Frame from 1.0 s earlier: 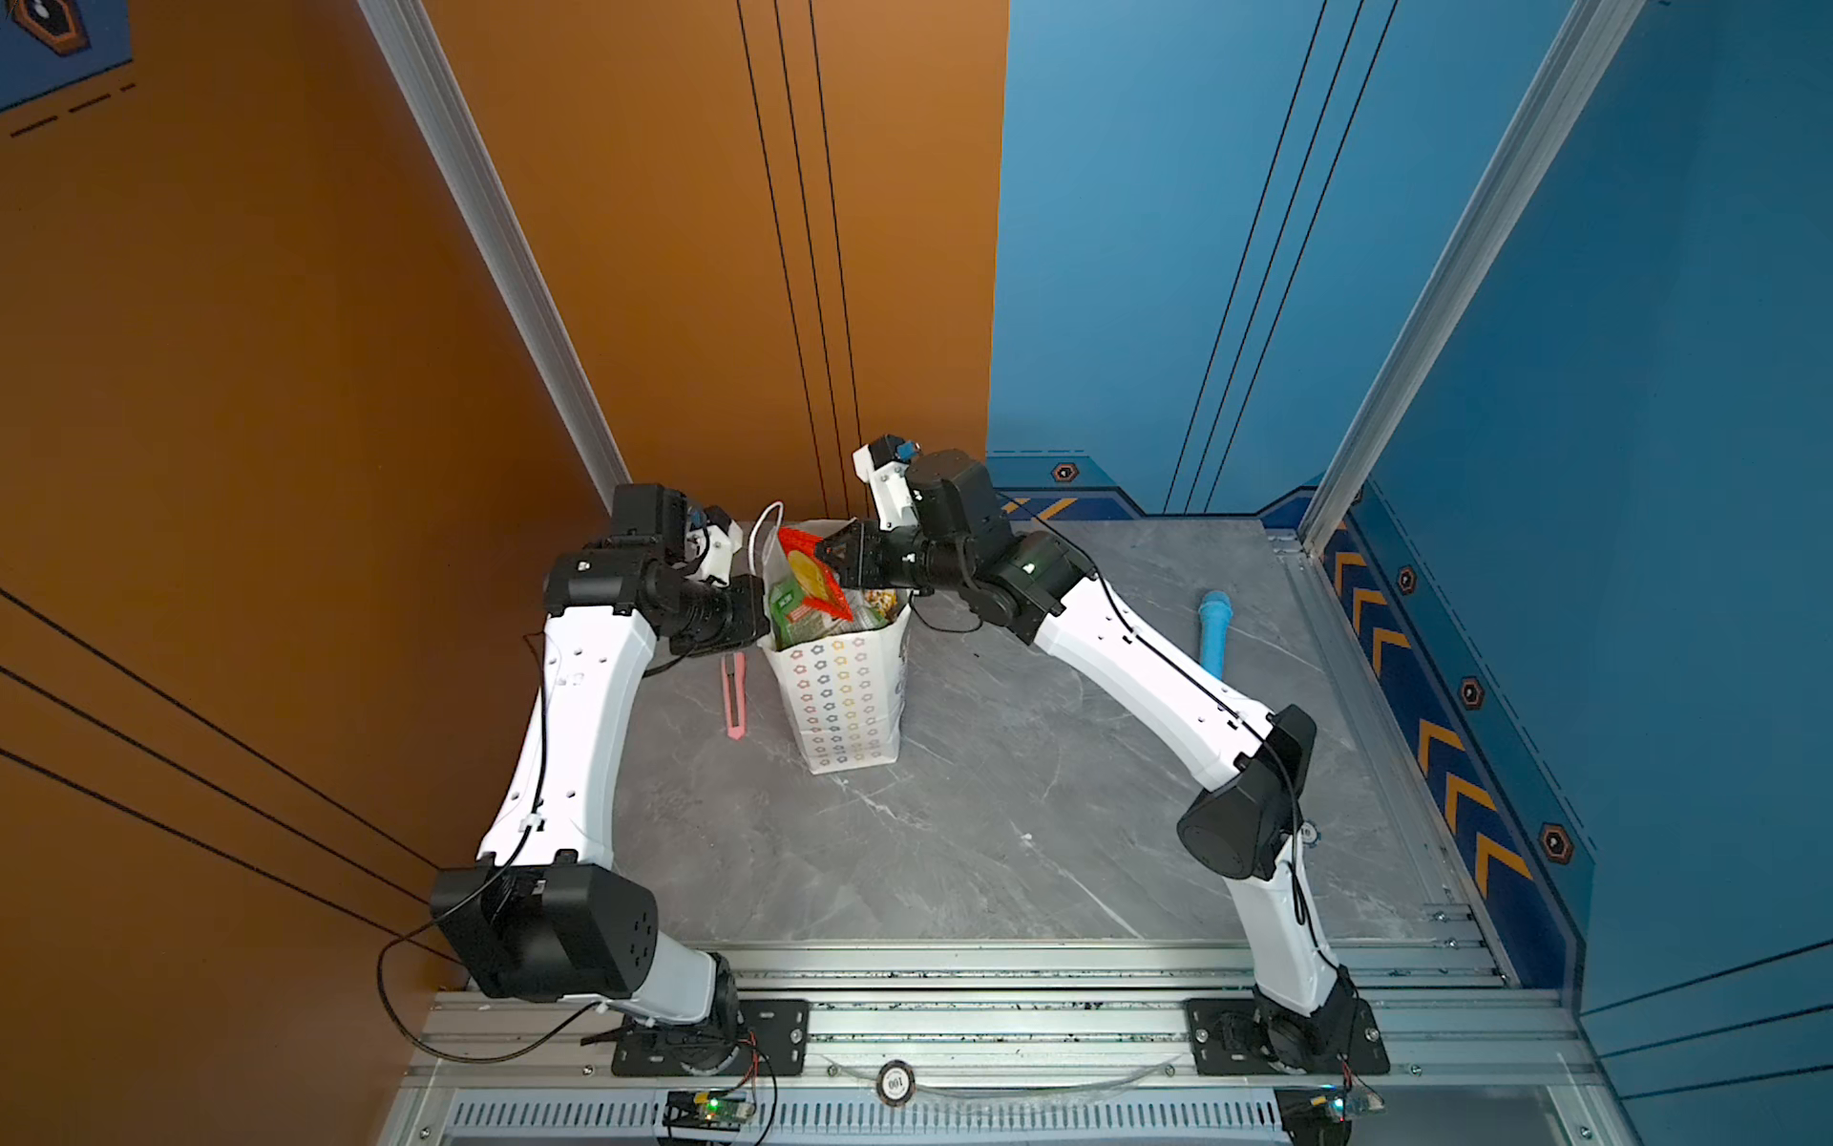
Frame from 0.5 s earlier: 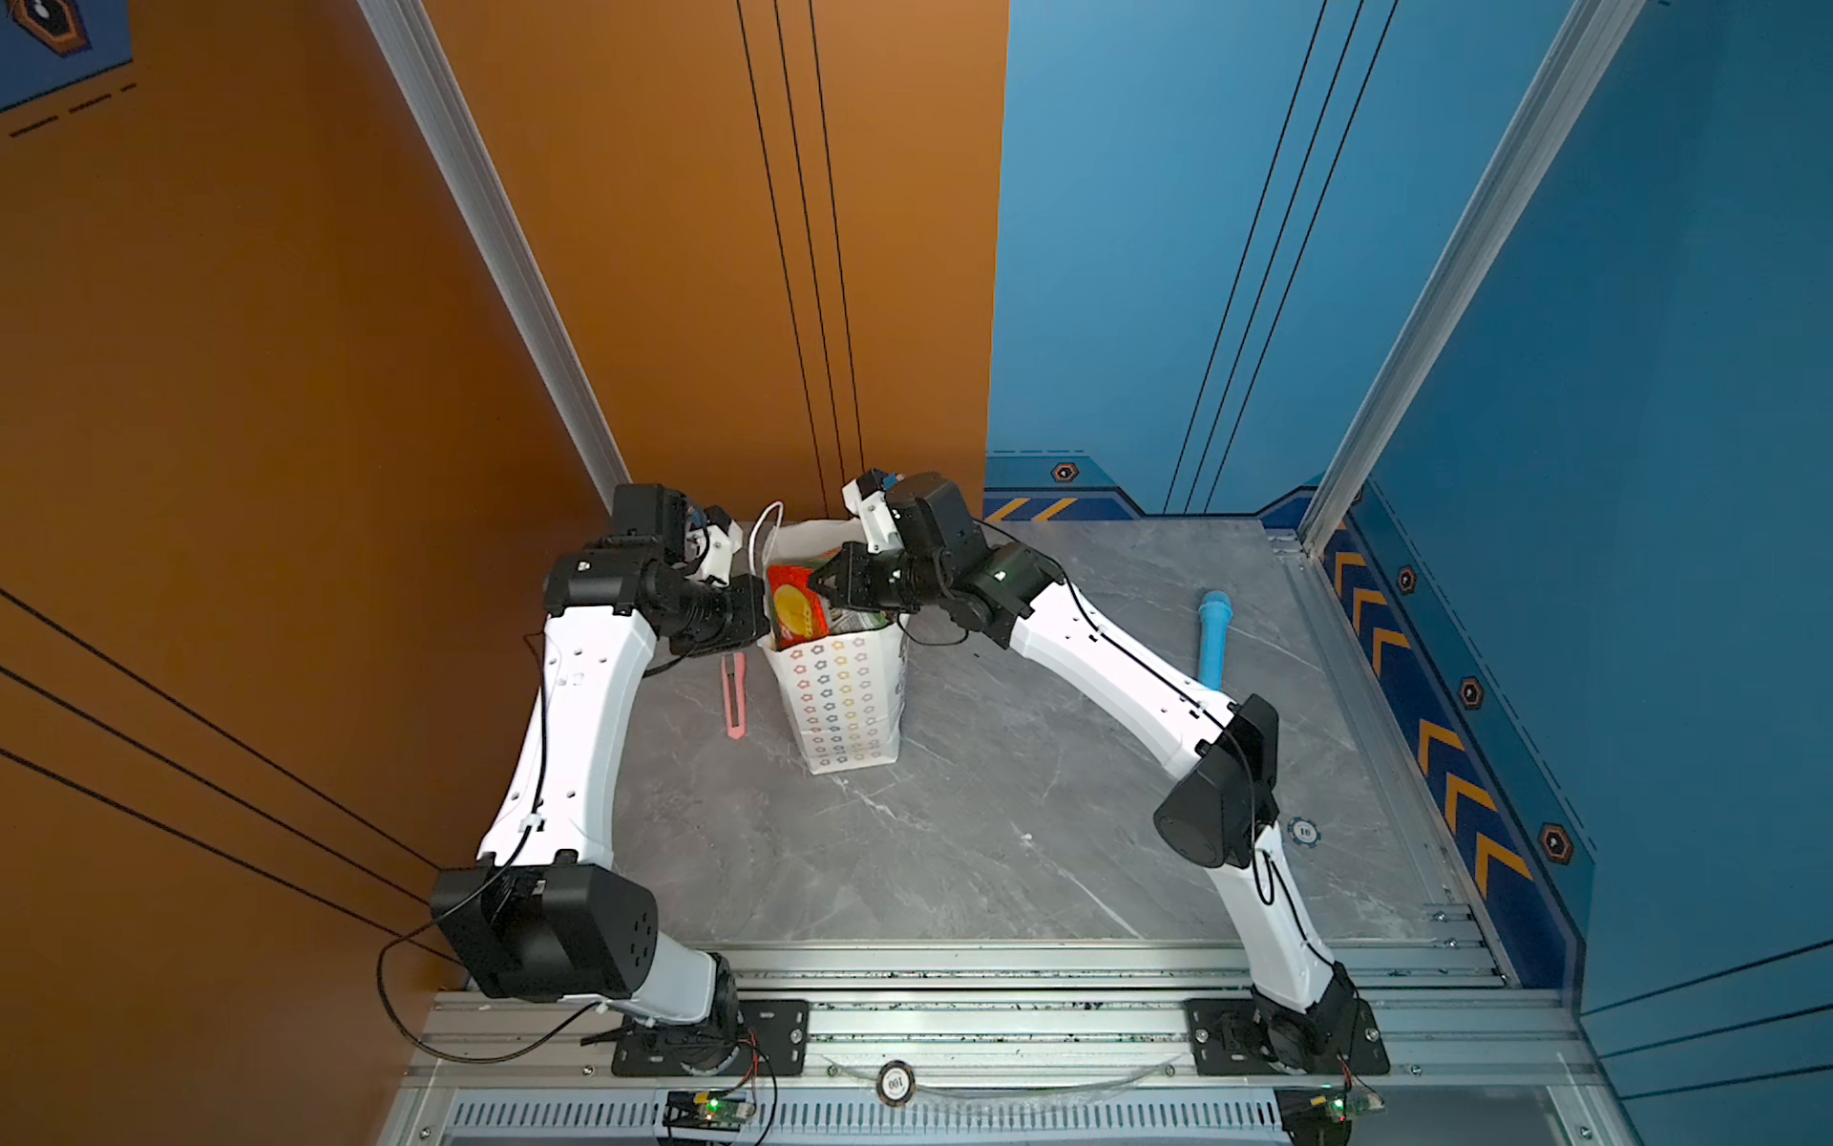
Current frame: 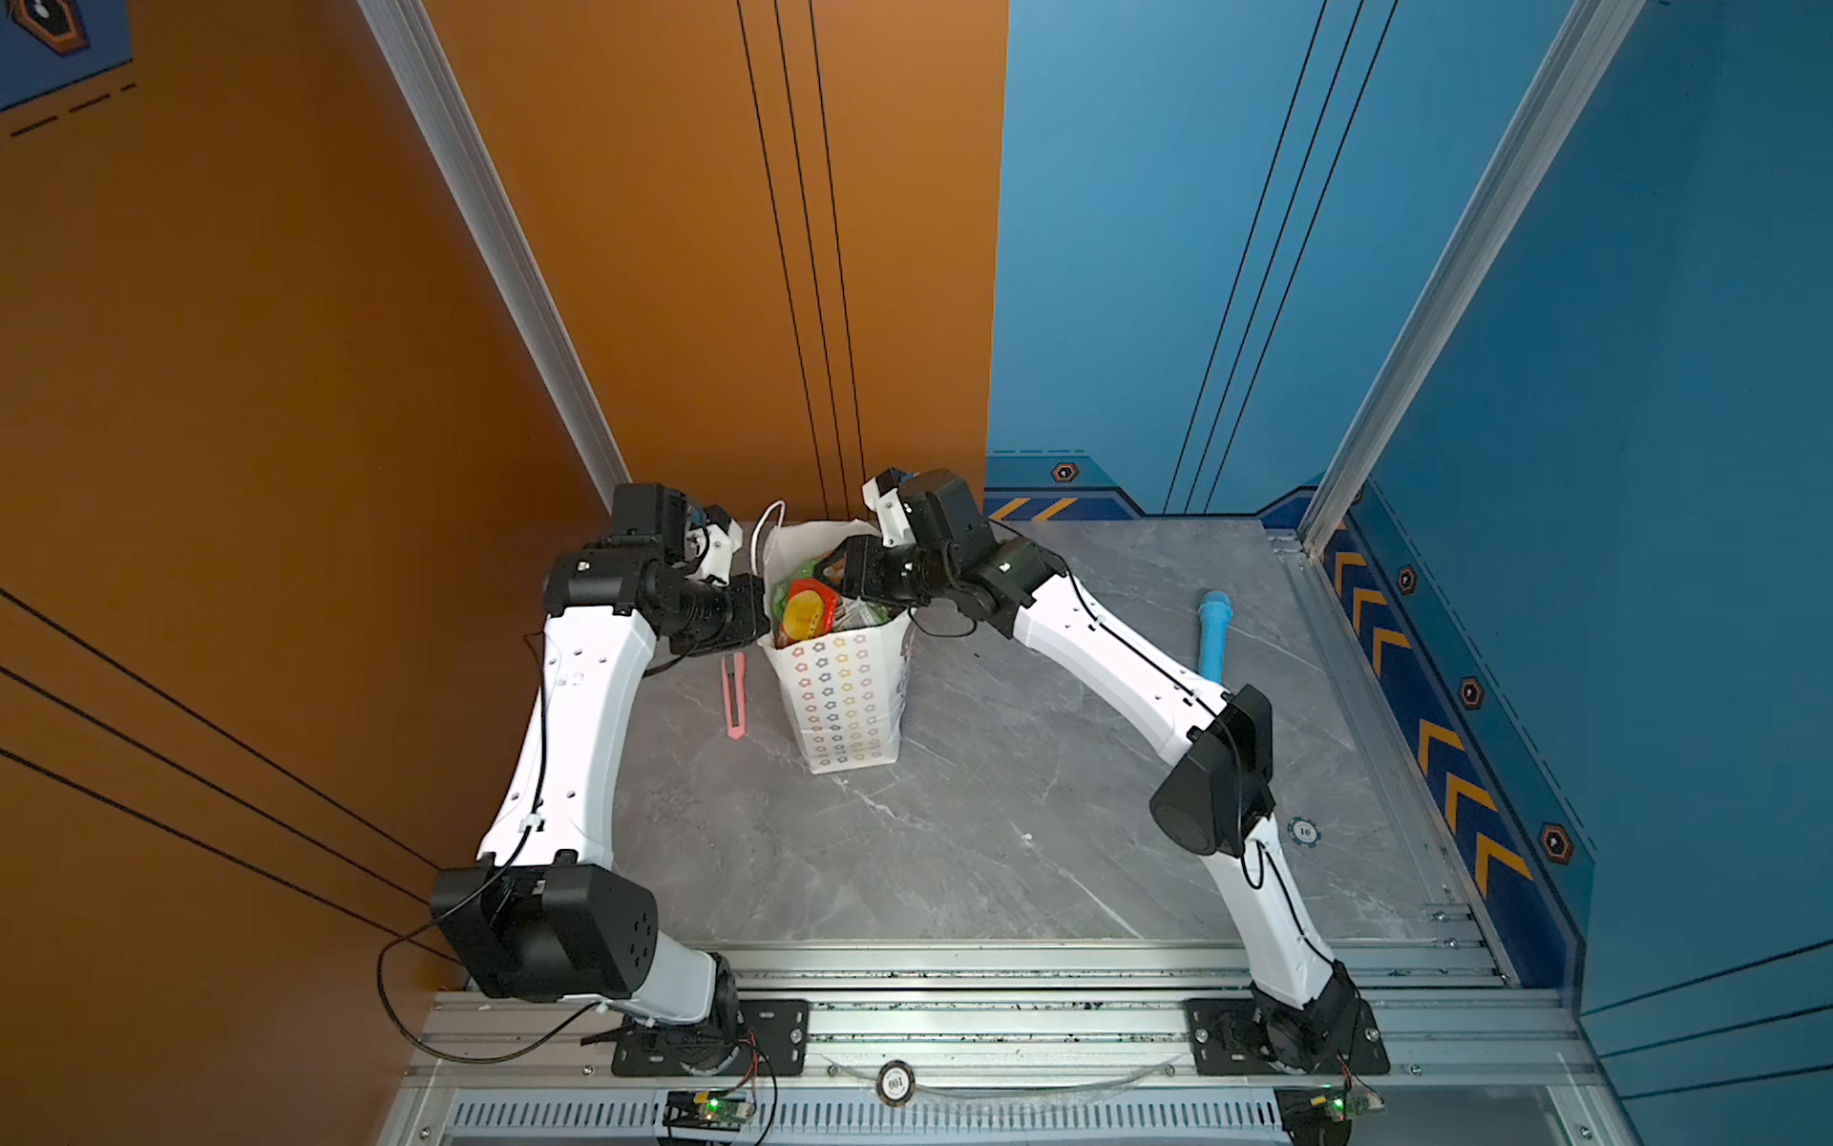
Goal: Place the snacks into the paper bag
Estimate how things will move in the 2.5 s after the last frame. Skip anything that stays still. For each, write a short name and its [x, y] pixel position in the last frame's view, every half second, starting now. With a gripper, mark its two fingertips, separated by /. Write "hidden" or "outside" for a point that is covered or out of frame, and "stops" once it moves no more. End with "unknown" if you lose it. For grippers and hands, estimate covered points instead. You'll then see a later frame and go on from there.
robot's left gripper: [772, 622]/[772, 622] [772, 622]/[772, 622] [738, 619]/[803, 603] [708, 616]/[781, 602] [653, 683]/[724, 655] [671, 728]/[741, 699]
robot's right gripper: [817, 571]/[845, 578] [873, 498]/[926, 497] [988, 536]/[1053, 540] [1050, 549]/[1118, 555] [1107, 640]/[1180, 642] [1177, 682]/[1255, 691]

